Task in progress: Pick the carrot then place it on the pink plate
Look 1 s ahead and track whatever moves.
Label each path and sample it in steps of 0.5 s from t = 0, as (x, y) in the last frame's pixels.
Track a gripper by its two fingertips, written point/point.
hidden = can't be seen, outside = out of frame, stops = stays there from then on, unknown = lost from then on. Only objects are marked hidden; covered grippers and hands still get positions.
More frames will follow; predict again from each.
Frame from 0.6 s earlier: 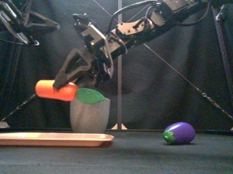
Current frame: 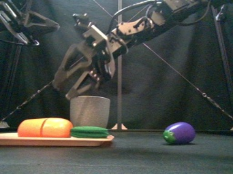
orange toy carrot with green leaves: (58, 129) (53, 129) (53, 129)
right black robot gripper: (55, 88)/(67, 98) (105, 35)/(109, 47) (153, 19)/(153, 21)

